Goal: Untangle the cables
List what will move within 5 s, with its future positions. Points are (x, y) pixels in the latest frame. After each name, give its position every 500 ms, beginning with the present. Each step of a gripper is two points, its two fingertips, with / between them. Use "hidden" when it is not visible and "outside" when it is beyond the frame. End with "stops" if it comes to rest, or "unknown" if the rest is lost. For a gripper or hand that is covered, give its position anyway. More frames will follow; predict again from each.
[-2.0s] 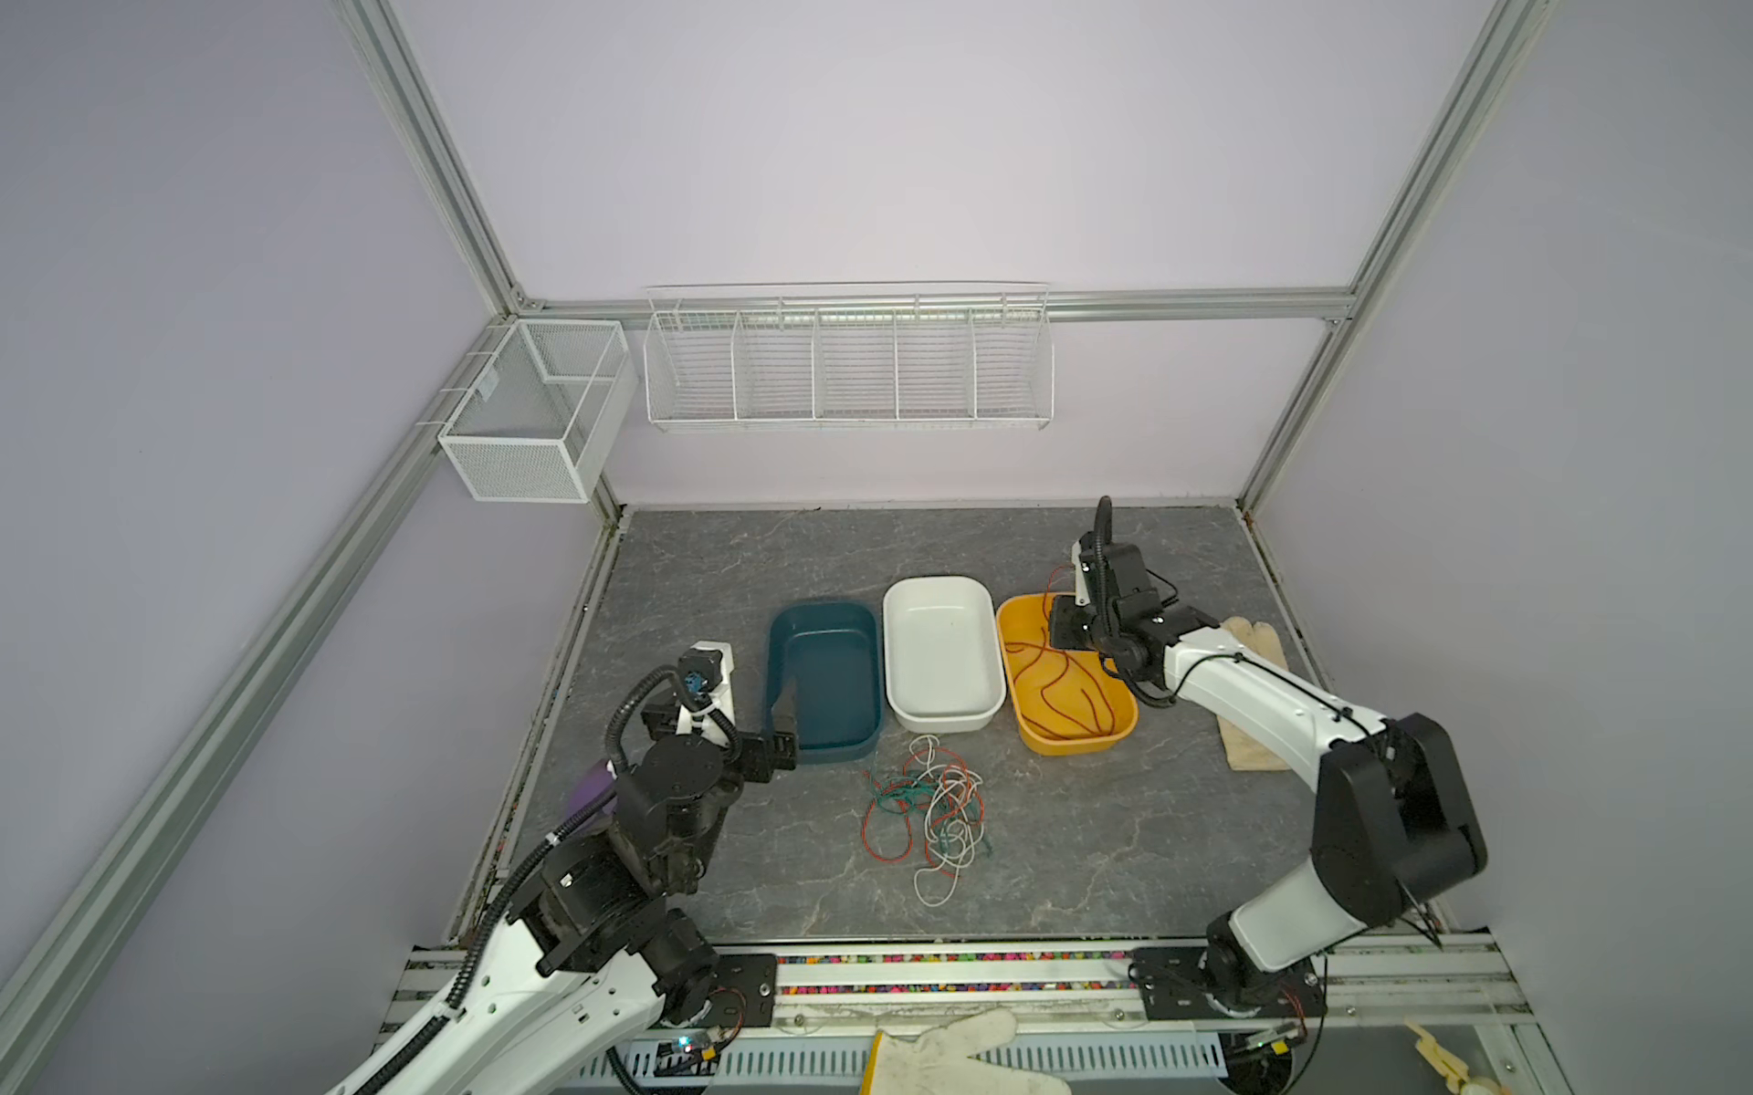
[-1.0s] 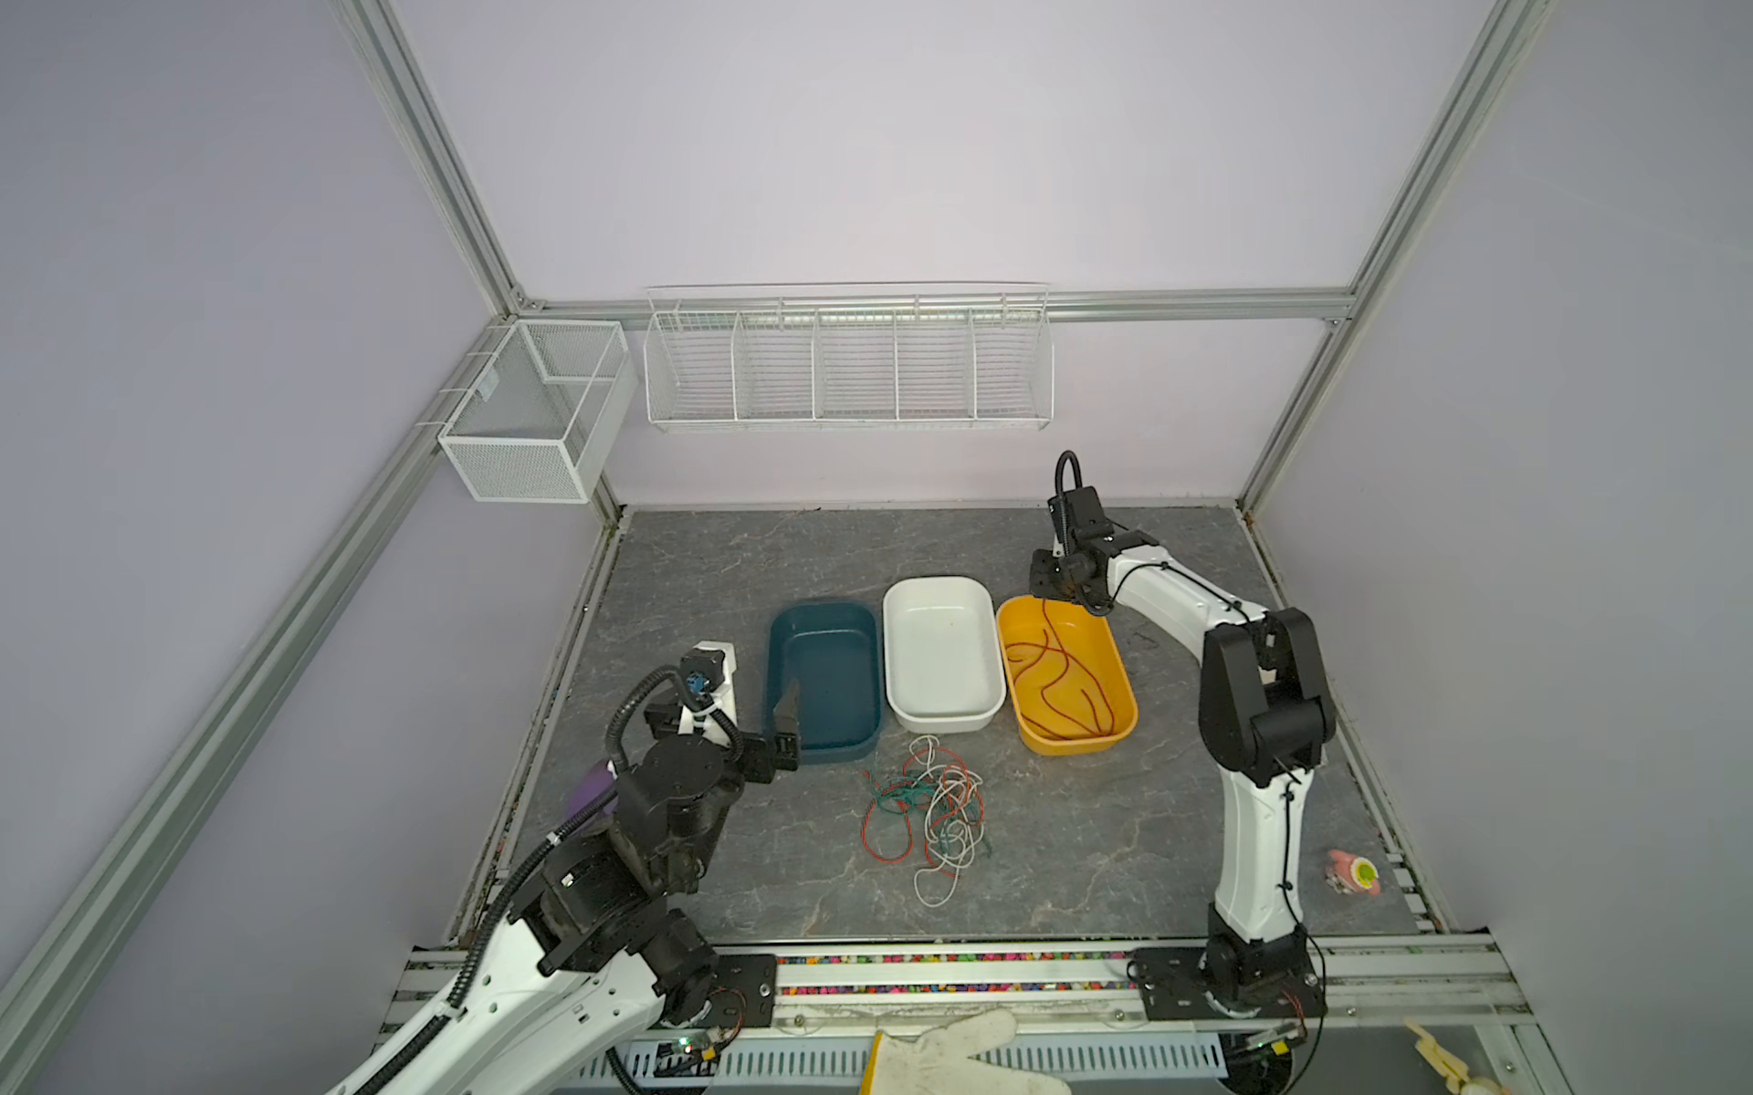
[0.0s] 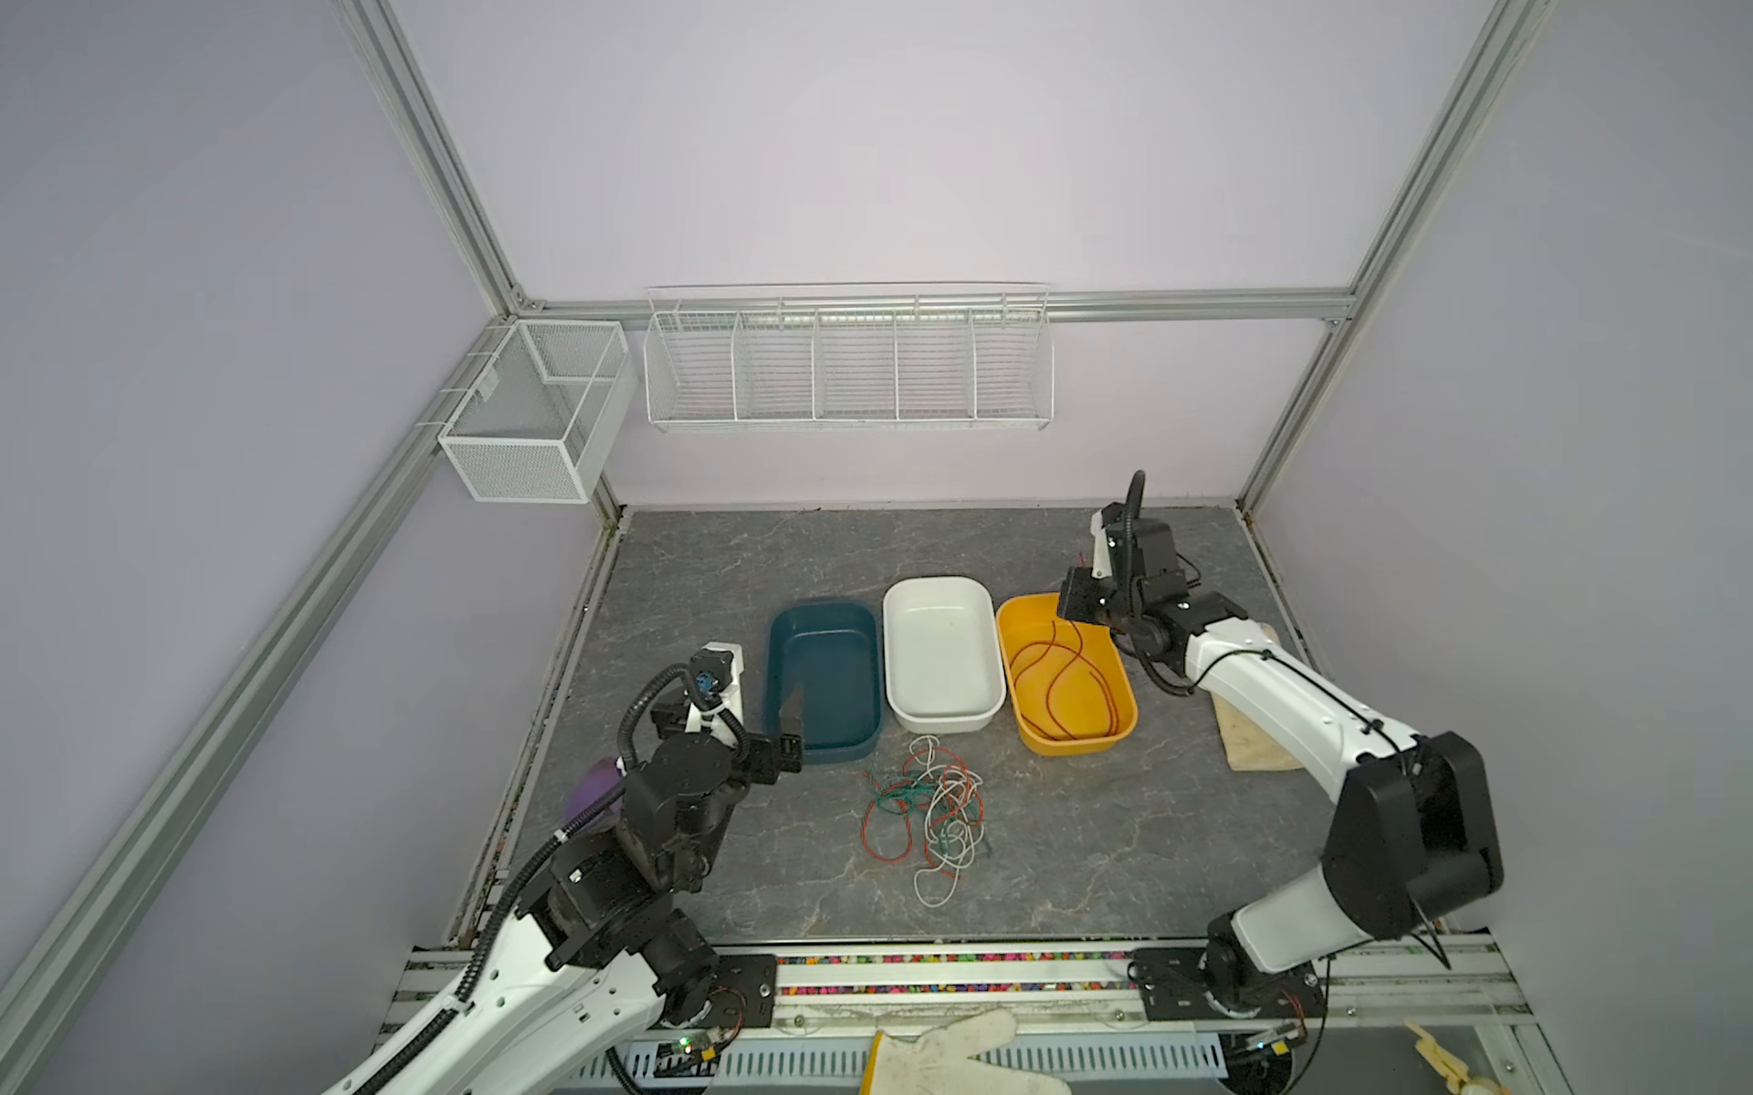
red cable: (920, 816) (920, 816) (920, 816) (920, 816) (920, 816) (920, 816) (920, 816) (920, 816) (940, 803) (950, 803) (957, 811)
green cable: (918, 799) (918, 799) (918, 799) (918, 799) (918, 799) (918, 799) (918, 799) (918, 799) (937, 791) (948, 791) (958, 798)
left gripper: (797, 687)/(800, 747) (800, 687)/(800, 747) (803, 687)/(803, 747) (811, 695)/(810, 754) (827, 707)/(820, 763) (857, 731)/(844, 783) (890, 769)/(866, 810) (898, 775)/(874, 816) (901, 781)/(878, 820) (912, 783)/(890, 820) (931, 784)/(909, 816)
right gripper: (1063, 608)/(1068, 616) (1038, 654)/(1044, 665) (1027, 665)/(1035, 676) (1014, 669)/(1030, 693) (986, 727)/(1018, 757) (964, 772)/(997, 797) (959, 780)/(981, 797) (956, 775)/(967, 786) (965, 753)/(971, 762) (972, 750)/(977, 757) (978, 756)/(981, 761)

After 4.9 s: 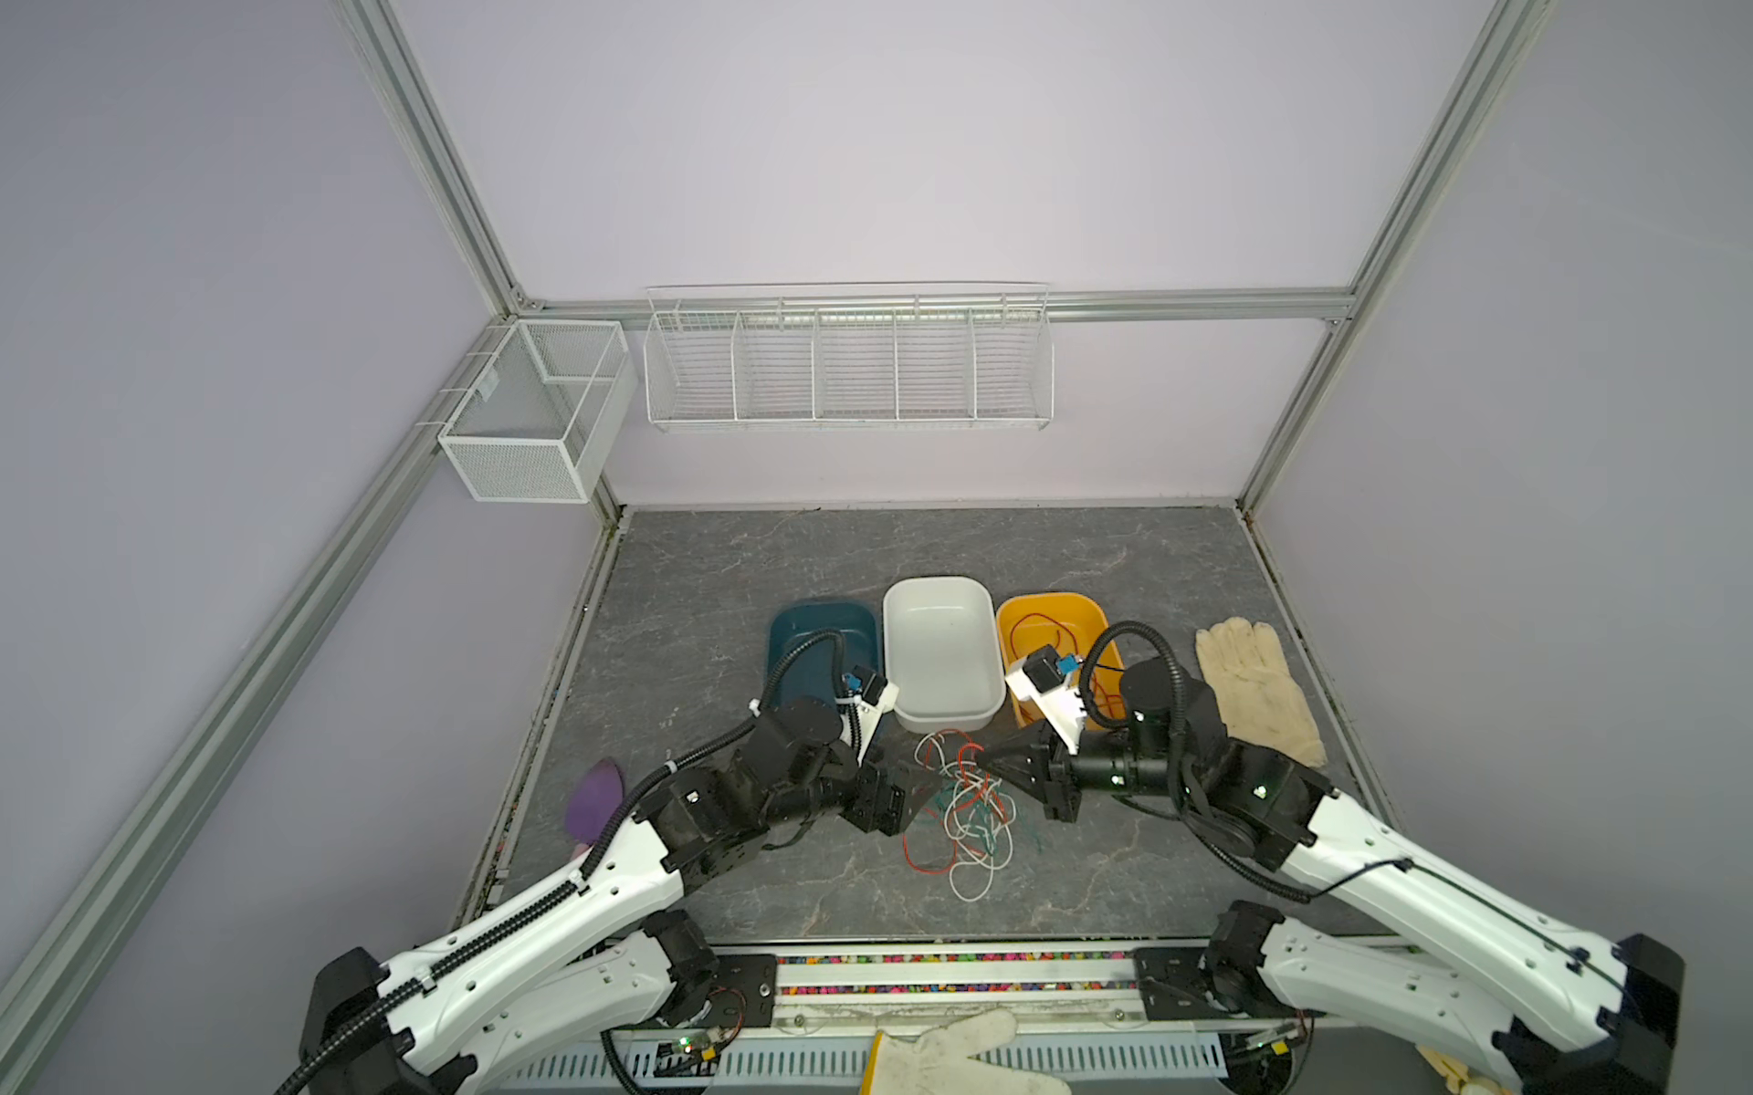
red cable: (956, 810) (966, 815) (961, 813) (962, 807) (966, 798) (986, 764) (1046, 723) (1112, 701) (1139, 718) (1180, 704) (1170, 695)
white cable: (972, 819) (984, 826) (978, 827) (978, 818) (978, 809) (976, 777) (982, 786) (988, 786) (992, 781) (1003, 803) (985, 819)
green cable: (956, 797) (968, 804) (961, 802) (959, 794) (959, 789) (947, 774) (950, 777) (958, 792) (983, 789) (999, 818) (976, 836)
green cable: (978, 819) (992, 823) (986, 824) (986, 818) (986, 812) (972, 785) (974, 790) (977, 805) (1002, 790) (1012, 821) (995, 839)
red cable: (986, 802) (996, 807) (994, 805) (994, 799) (997, 788) (988, 762) (995, 761) (1016, 756) (1034, 795) (1028, 830) (1022, 844)
left gripper: (929, 783)/(907, 816) (943, 793)/(921, 816) (950, 794)/(931, 813) (955, 789)/(944, 802) (944, 791)/(936, 800) (902, 779)/(894, 795) (893, 775)/(885, 794) (895, 777)/(887, 799) (886, 786)/(878, 808) (871, 790)/(864, 813) (862, 777)/(856, 800)
right gripper: (978, 756)/(981, 761) (983, 756)/(985, 761) (981, 756)/(983, 761) (984, 752)/(987, 758) (997, 746)/(1000, 751) (1054, 709)/(1056, 715) (1153, 668)/(1156, 676) (1240, 644)/(1243, 652) (1308, 626)/(1311, 634) (1345, 617)/(1348, 625) (1295, 622)/(1298, 630)

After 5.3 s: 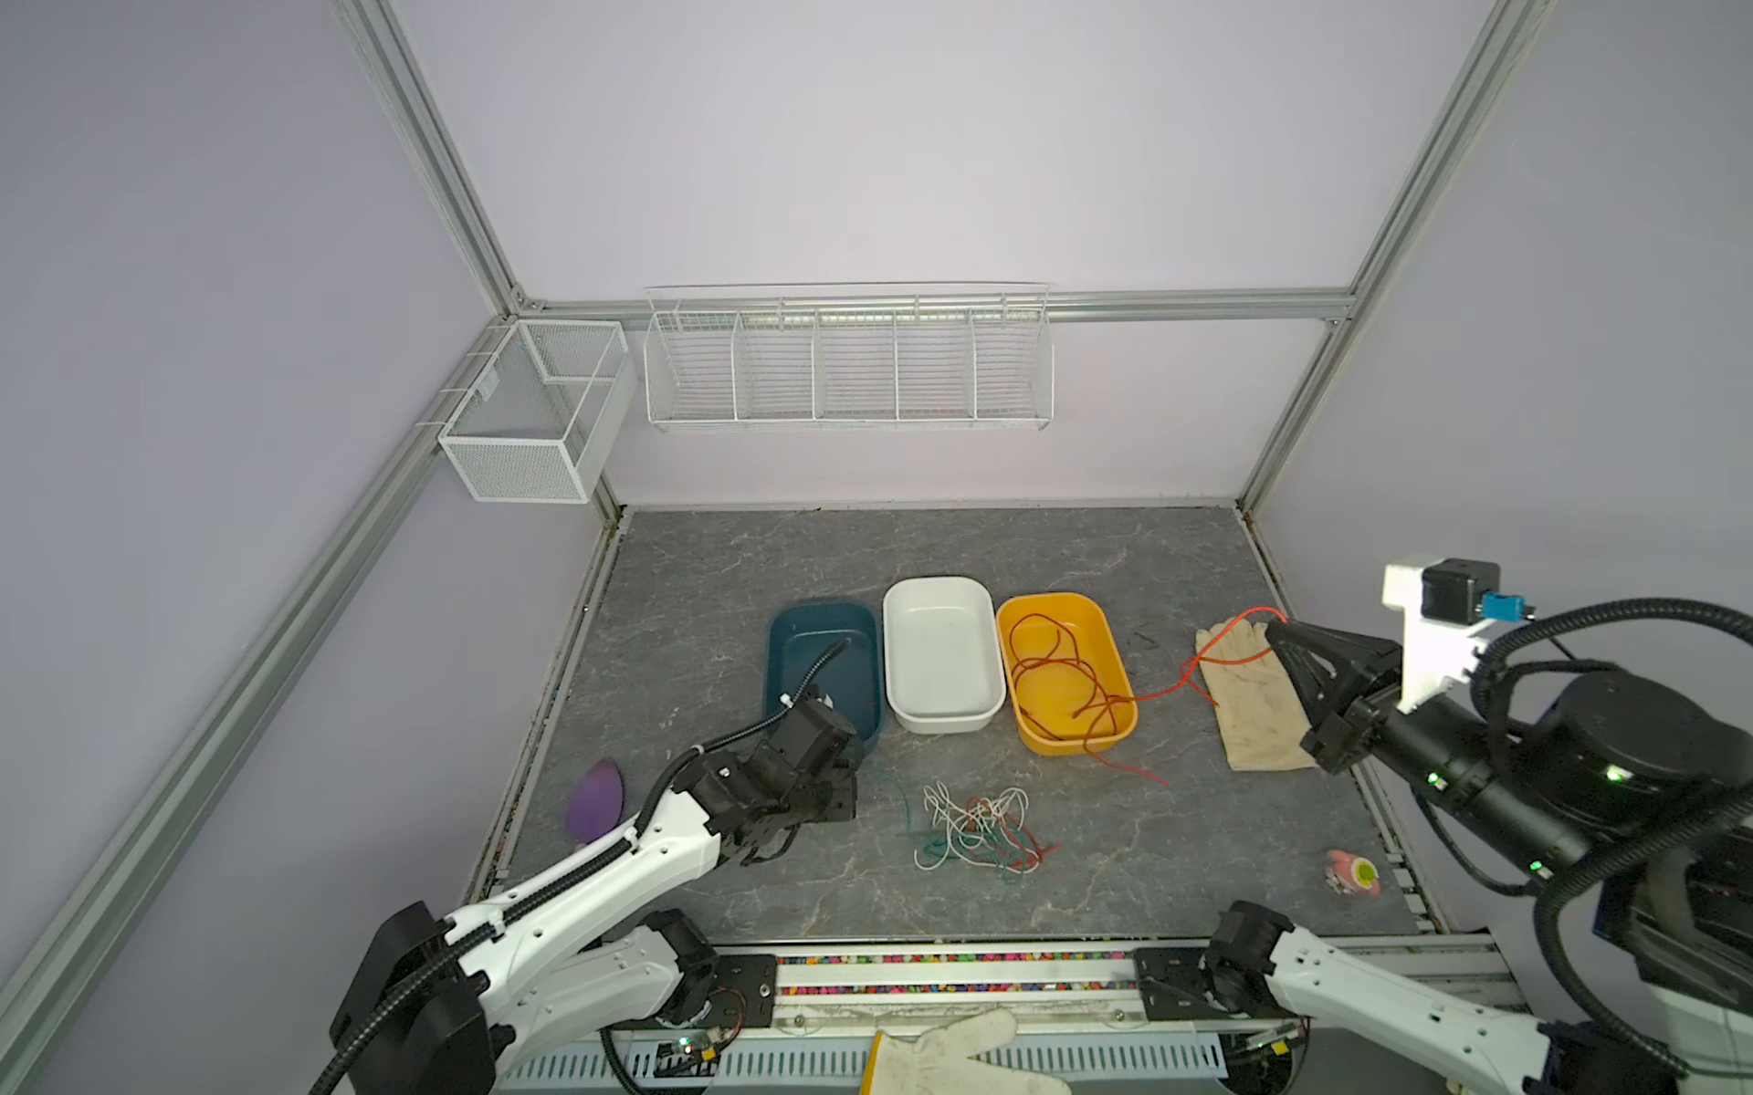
red cable: (1164, 690) (1139, 689) (1121, 659) (1099, 630) (1082, 615) (1068, 621) (1058, 635) (1055, 646) (1055, 653) stops
left gripper: (857, 769)/(852, 794) (862, 736)/(852, 775) (834, 729)/(826, 779) (827, 726)/(821, 778) (829, 724)/(823, 777) stops
right gripper: (1268, 624)/(1271, 632) (1194, 620)/(1196, 629) (1170, 601)/(1172, 609) (1154, 566)/(1157, 574) (1128, 542)/(1131, 550) (1103, 545)/(1106, 553) (1091, 558)/(1093, 567) (1086, 585)/(1089, 593) (1086, 613)/(1088, 621) (1089, 629)/(1092, 637) (1089, 643)/(1092, 652)

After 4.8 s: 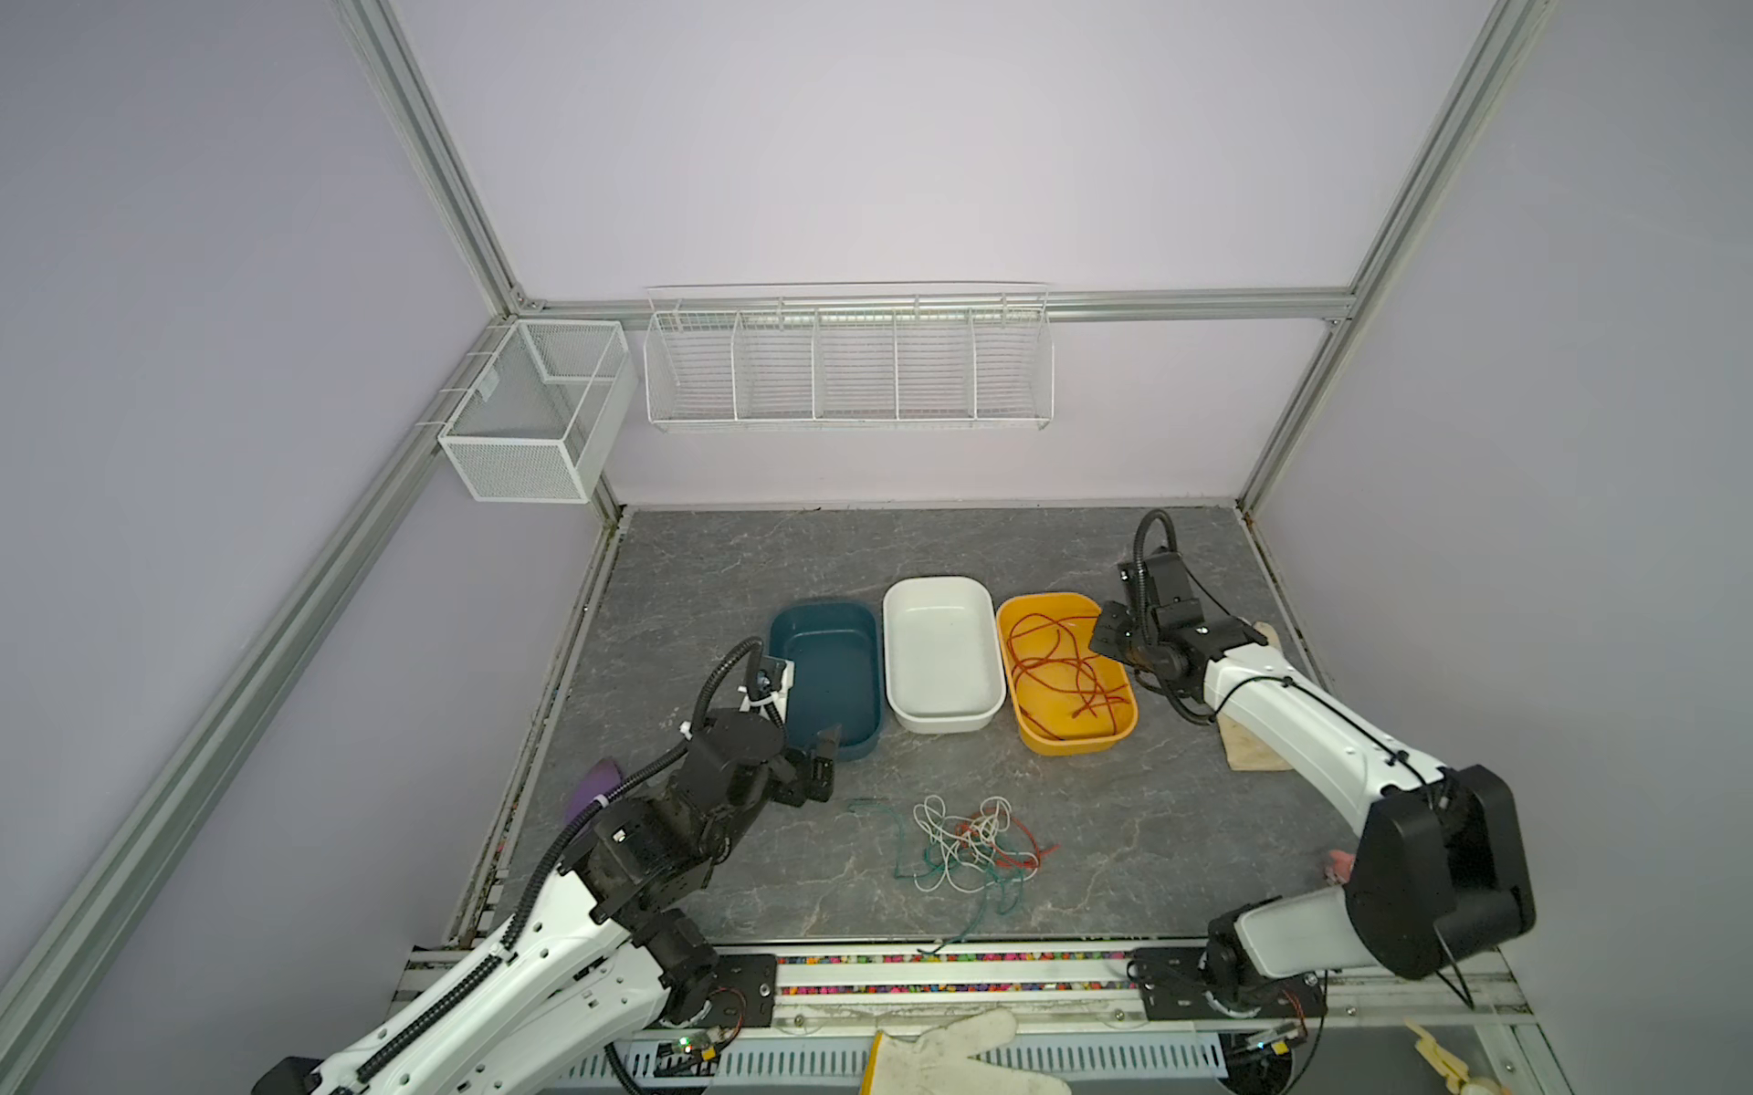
left gripper: (841, 728)/(833, 780) (843, 728)/(835, 780) (845, 729)/(837, 781) (847, 732)/(838, 784) (852, 736)/(840, 787) (858, 742)/(845, 790) (879, 767)/(867, 807) (906, 799)/(897, 828) (913, 818)/(905, 842) (908, 825)/(900, 850) (903, 829)/(897, 848)
right gripper: (1093, 638)/(1096, 646) (1081, 654)/(1085, 662) (1064, 662)/(1071, 671) (1053, 656)/(1063, 667) (1043, 644)/(1055, 663) (1021, 637)/(1036, 665) (1000, 697)/(1023, 728) (988, 792)/(1016, 822) (980, 831)/(1010, 860) stops

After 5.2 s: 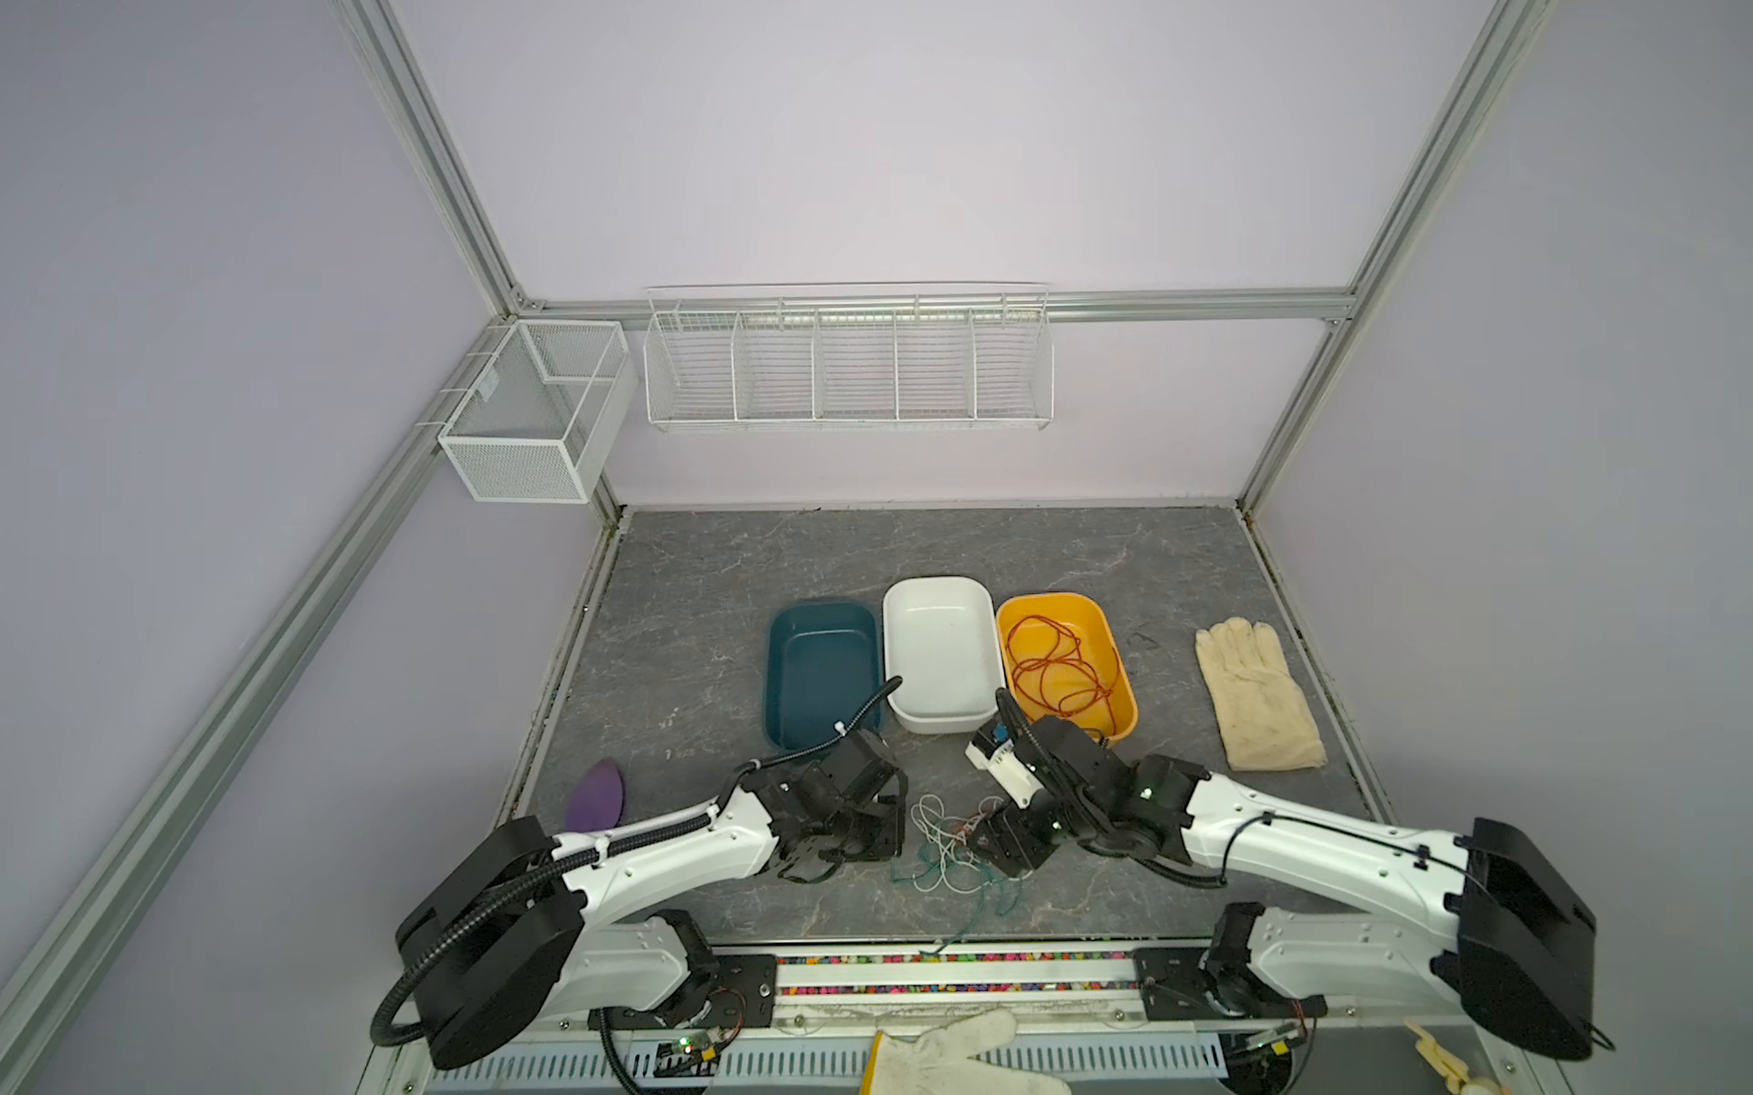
white cable: (967, 840) (956, 832) (956, 808) (975, 802) stops
green cable: (945, 868) (937, 860) (915, 843) (860, 780) (822, 734) (852, 713) (937, 665) (948, 652) (946, 658) stops
green cable: (972, 871) (964, 868) (953, 851) (956, 835) (939, 821) (938, 837) stops
left gripper: (901, 829)/(896, 846) (904, 813)/(901, 821) (876, 794)/(874, 802) (816, 764)/(814, 772) (767, 714)/(764, 722) (772, 676)/(769, 684) (891, 631)/(886, 640) (922, 614)/(915, 619) (935, 629)/(926, 631) (936, 645)/(927, 646) (935, 662)/(925, 660)
right gripper: (970, 840)/(997, 868) (986, 829)/(1005, 854) (1005, 829)/(1016, 849) (1019, 819)/(1027, 835) stops

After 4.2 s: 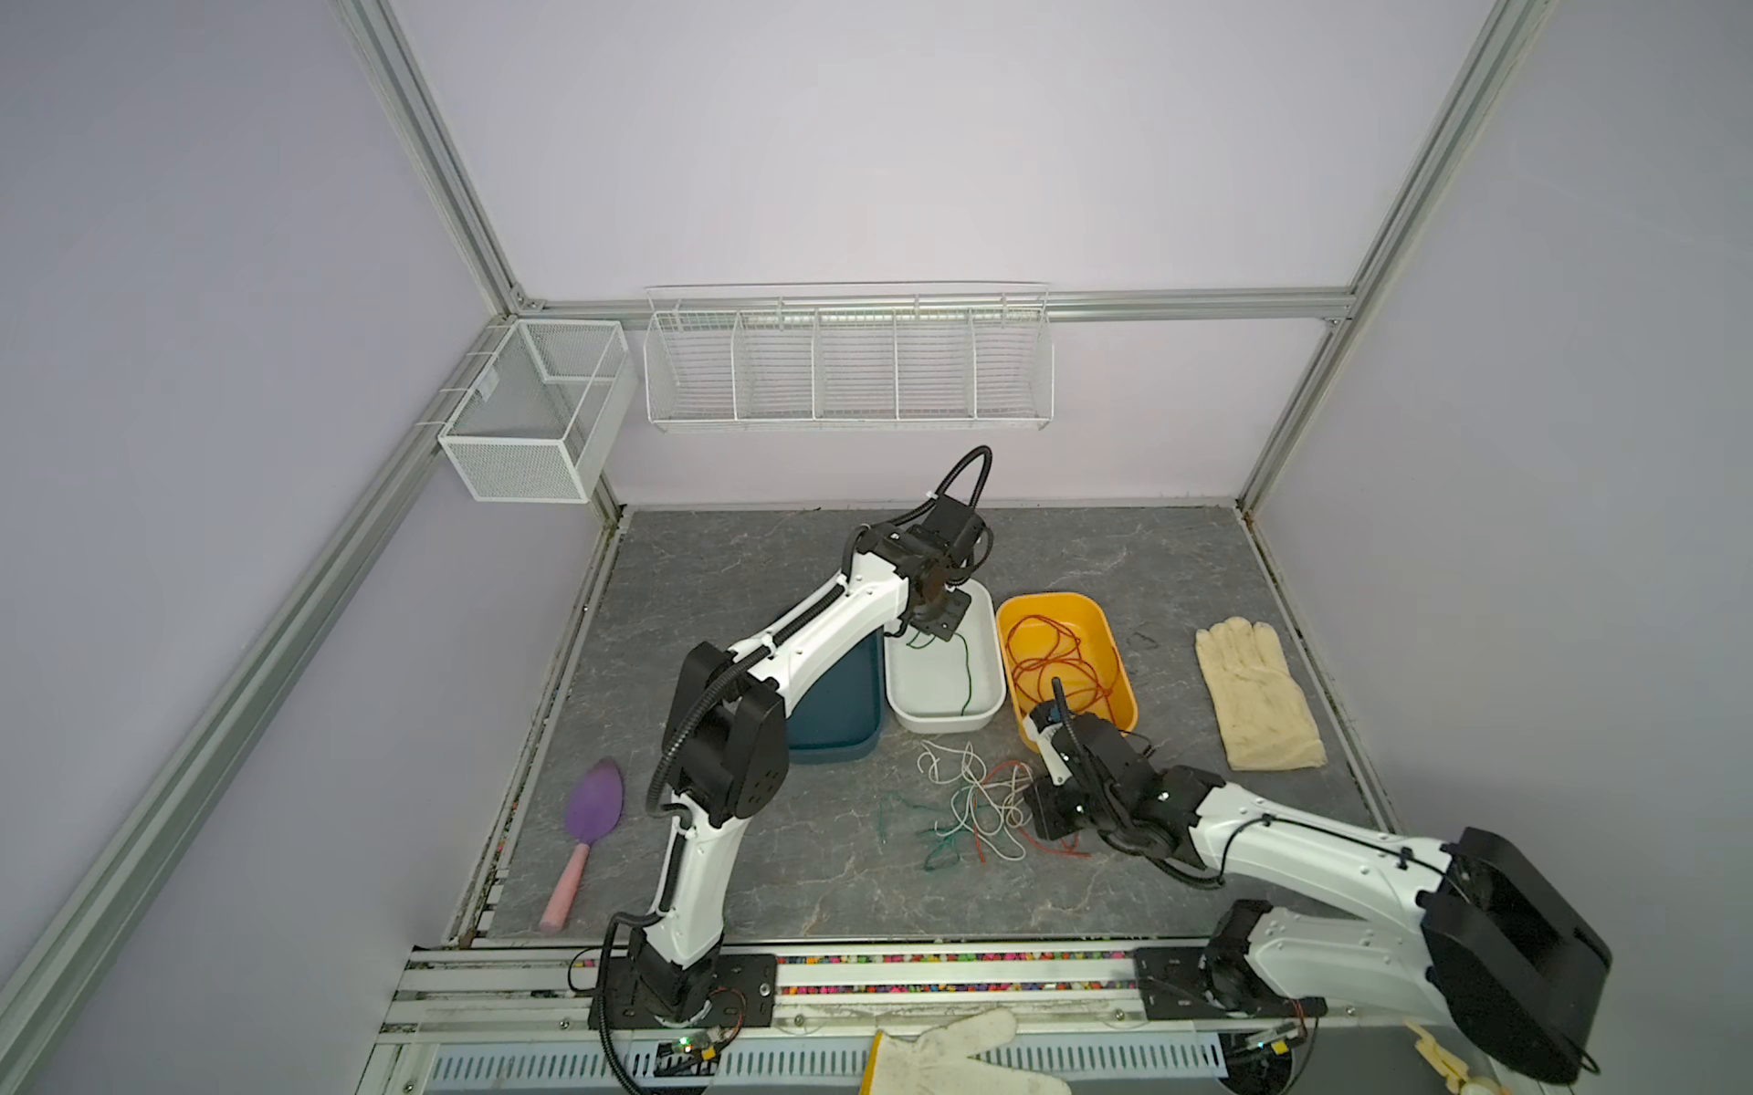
left gripper: (937, 635)/(929, 638) (936, 652)/(926, 652) (935, 669)/(924, 665) (937, 676)/(920, 671) (941, 672)/(920, 664) (947, 666)/(923, 658) (937, 652)/(908, 644) (927, 651)/(898, 644) (919, 652)/(896, 647) stops

